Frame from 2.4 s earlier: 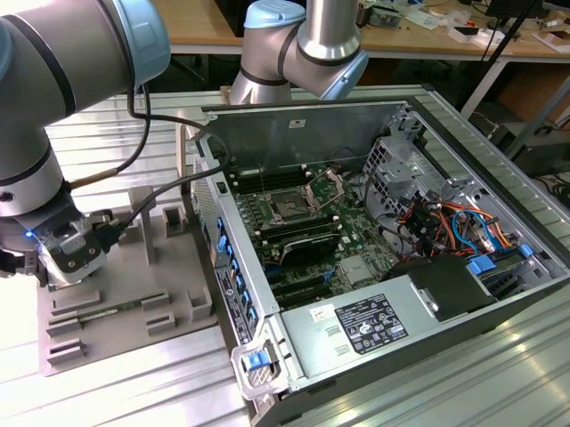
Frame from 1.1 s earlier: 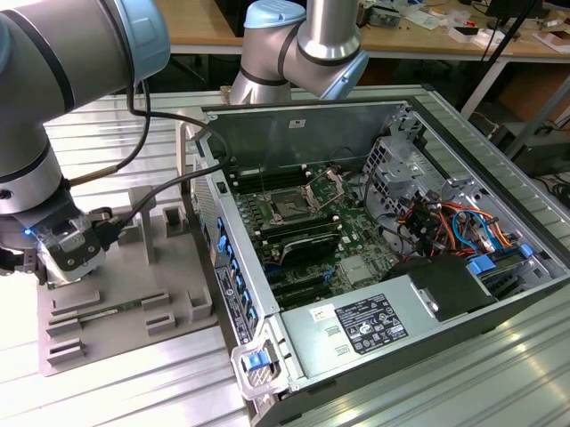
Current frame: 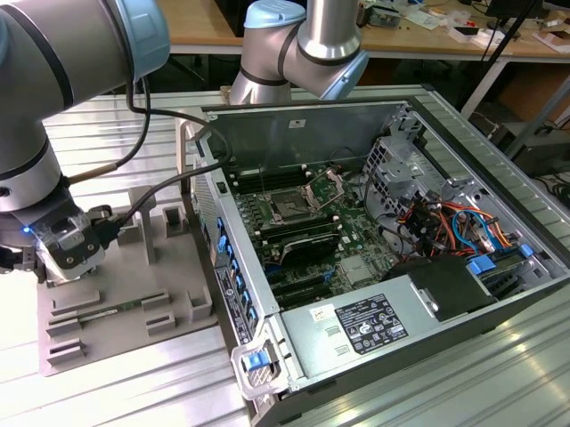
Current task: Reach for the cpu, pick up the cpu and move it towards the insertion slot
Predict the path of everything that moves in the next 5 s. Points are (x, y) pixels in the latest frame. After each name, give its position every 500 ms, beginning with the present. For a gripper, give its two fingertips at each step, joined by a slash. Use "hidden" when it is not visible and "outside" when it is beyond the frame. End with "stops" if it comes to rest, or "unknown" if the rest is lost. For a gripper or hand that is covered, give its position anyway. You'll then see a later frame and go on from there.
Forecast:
gripper: (85, 263)/(45, 273) (85, 262)/(45, 272) (85, 261)/(45, 271) (84, 260)/(44, 270) (84, 259)/(44, 269) (84, 258)/(44, 268) (83, 256)/(43, 266) (83, 255)/(43, 265) (83, 254)/(42, 264) stops

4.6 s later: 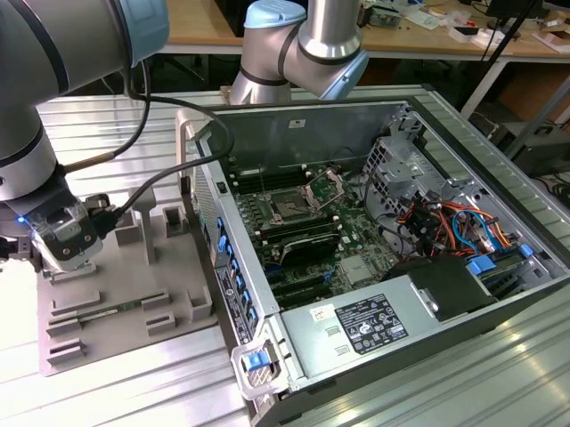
silver square CPU: (64, 259) (64, 258) (63, 257) (63, 256) (62, 266) (61, 276) (61, 282) (61, 279) stops
gripper: (82, 252)/(42, 262) (82, 251)/(41, 261) (81, 250)/(41, 260) (81, 250)/(40, 260) (82, 264)/(41, 274) (83, 276)/(40, 288) (83, 279)/(40, 291) (83, 272)/(40, 283) stops

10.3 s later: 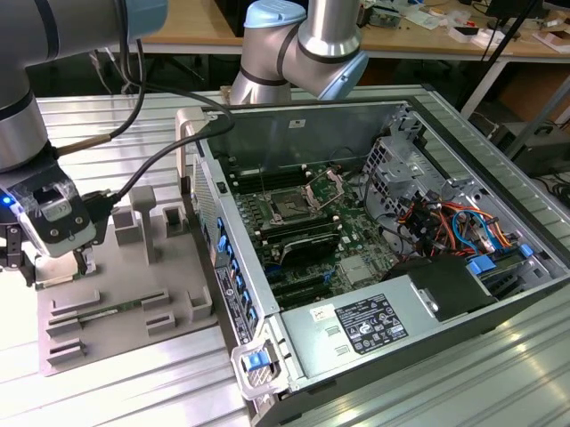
silver square CPU: (56, 269) (56, 268) (55, 267) (55, 266) (54, 263) (53, 257) (52, 256) stops
gripper: (79, 264)/(35, 275) (79, 264)/(35, 275) (79, 263)/(34, 274) (78, 262)/(34, 273) (78, 256)/(33, 267) (76, 252)/(32, 263) stops

